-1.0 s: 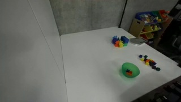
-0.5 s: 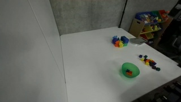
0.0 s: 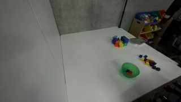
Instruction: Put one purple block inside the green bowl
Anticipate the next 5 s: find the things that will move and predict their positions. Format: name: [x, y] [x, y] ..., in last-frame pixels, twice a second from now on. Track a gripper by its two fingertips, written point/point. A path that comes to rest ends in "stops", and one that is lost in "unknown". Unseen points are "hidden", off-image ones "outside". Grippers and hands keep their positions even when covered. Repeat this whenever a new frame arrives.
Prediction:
dark purple block: [154, 67] [154, 67] [154, 67] [154, 67] [154, 67] [154, 67] [154, 67] [154, 67] [154, 67] [152, 67] [149, 64]
gripper: [168, 20]/[162, 24] [156, 32]/[149, 35] [150, 42]/[144, 44] [154, 51]/[147, 54] [159, 57]/[151, 59] [159, 57]/[152, 59] [163, 62]/[154, 63] [163, 67]/[155, 68] [160, 68]/[152, 69] [155, 67]/[151, 68] [151, 65]/[149, 65]

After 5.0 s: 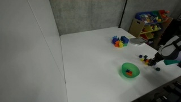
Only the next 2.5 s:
dark purple block: [149, 64] [144, 60] [135, 61] [125, 70] stops
gripper: [151, 65]/[149, 65] [147, 60]/[144, 61] [138, 60]/[135, 61] [138, 60]/[131, 62] [150, 53]/[141, 55] [164, 44]/[154, 46]

